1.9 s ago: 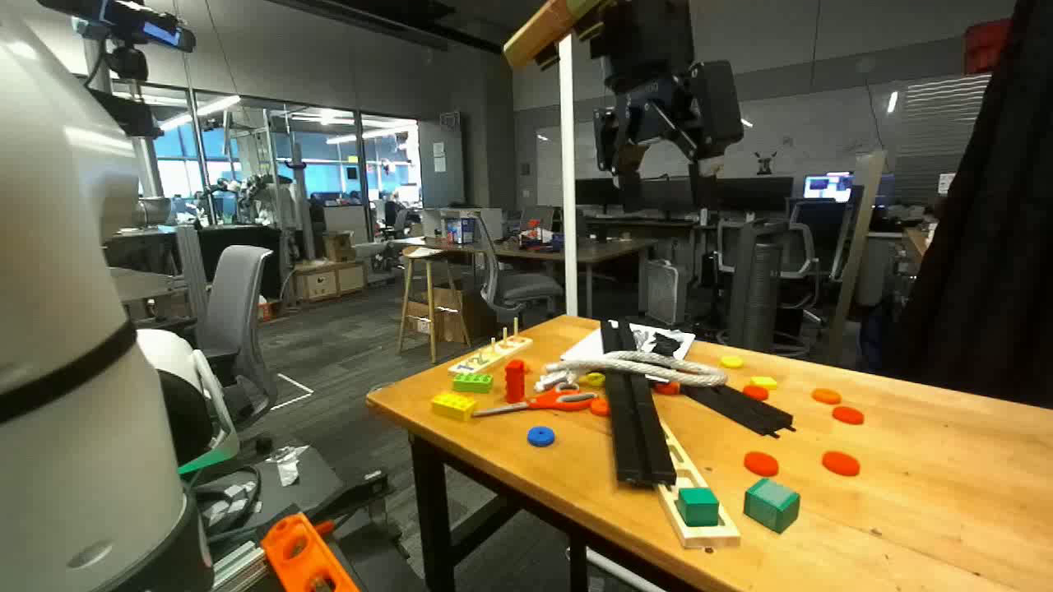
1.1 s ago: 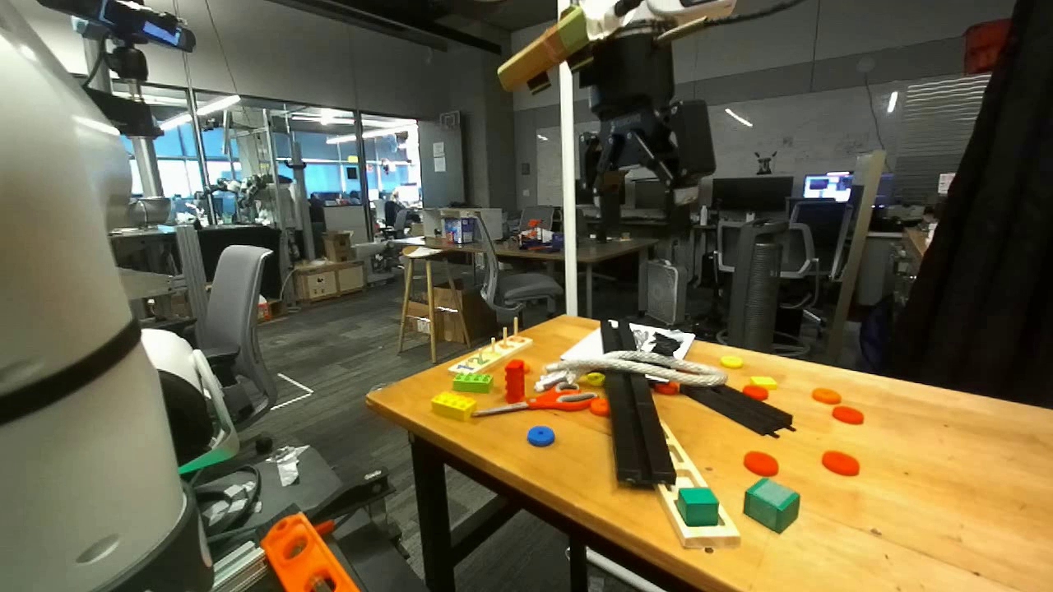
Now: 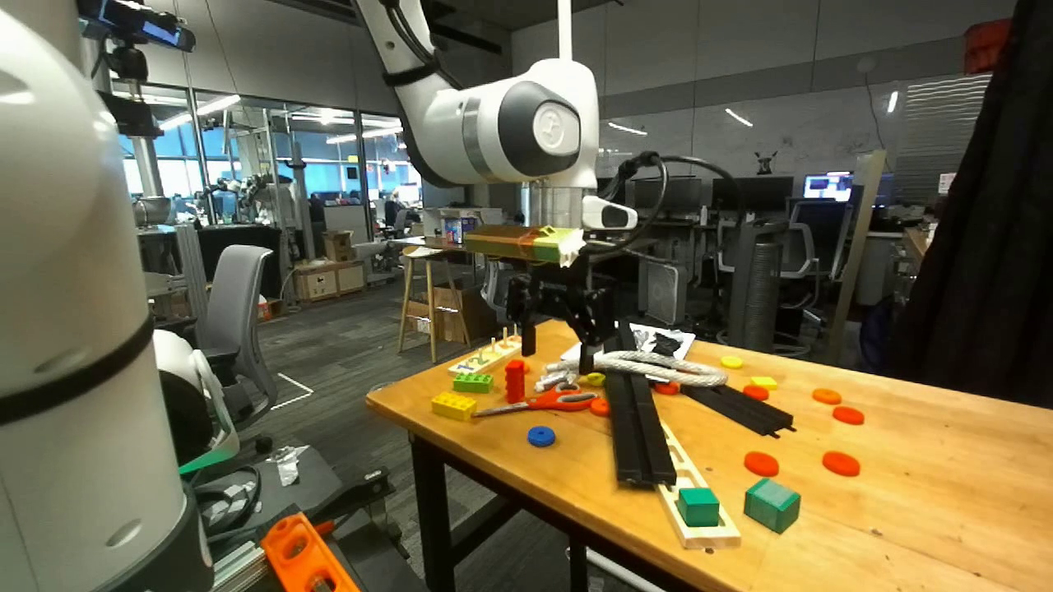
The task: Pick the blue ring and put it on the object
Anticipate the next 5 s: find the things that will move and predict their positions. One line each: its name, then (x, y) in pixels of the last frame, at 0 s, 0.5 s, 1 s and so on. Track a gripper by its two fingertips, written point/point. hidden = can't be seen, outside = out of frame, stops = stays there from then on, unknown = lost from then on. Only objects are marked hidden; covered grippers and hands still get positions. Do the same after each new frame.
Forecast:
blue ring: (540, 436) (540, 436) (540, 436) (540, 436) (540, 436) (540, 436) (539, 435) (536, 423) (533, 404) (530, 385) (513, 345)
gripper: (586, 370)/(531, 354) (583, 410)/(529, 391) (574, 425)/(520, 406) (566, 439)/(514, 419) (568, 441)/(516, 421) (569, 444)/(518, 423) (562, 442)/(531, 430) (557, 440)/(531, 430) (557, 423)/(535, 417) (551, 390)/(530, 388) (531, 343)/(511, 344)

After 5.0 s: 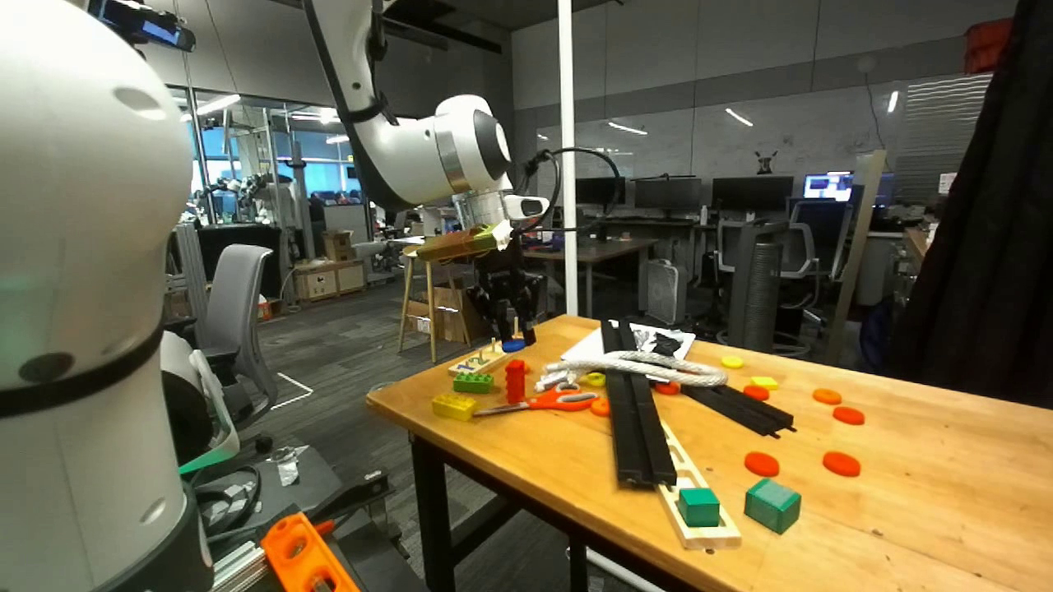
blue ring: (513, 345) (499, 329) (480, 335) (475, 345) (472, 351) (472, 354) (468, 356) stops
gripper: (531, 343)/(511, 344) (516, 324)/(496, 326) (497, 331)/(477, 331) (486, 345)/(467, 344) (486, 349)/(468, 347) (485, 353)/(467, 350) (482, 355)/(464, 353) stops

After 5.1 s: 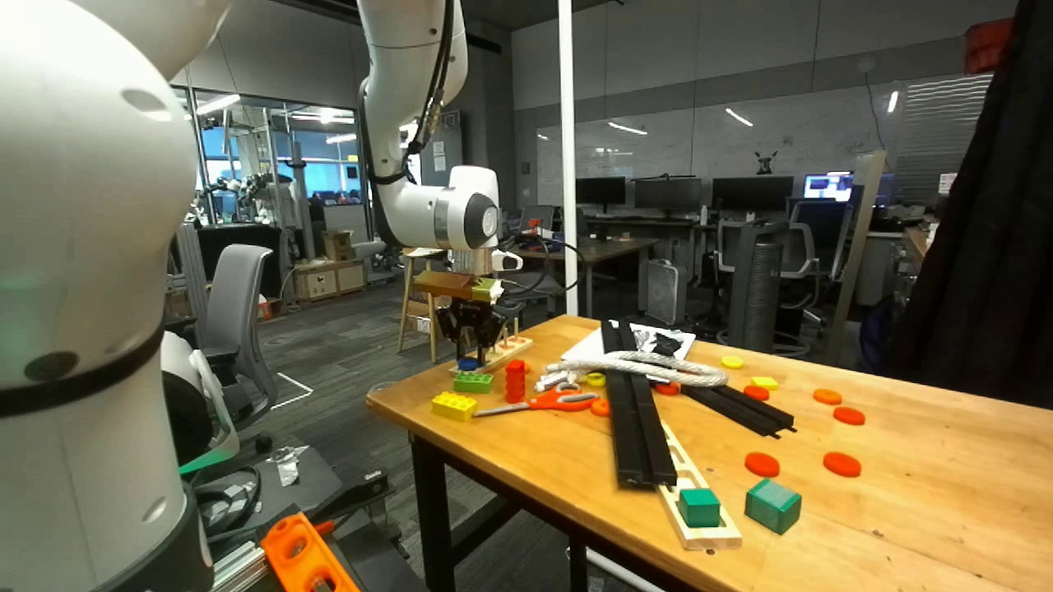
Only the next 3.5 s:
gripper: (481, 362)/(463, 359) (483, 363)/(463, 359) (493, 366)/(453, 357) (497, 344)/(457, 338) (502, 289)/(463, 291) (550, 248)/(507, 257) (624, 224)/(549, 237) (640, 167)/(535, 184)

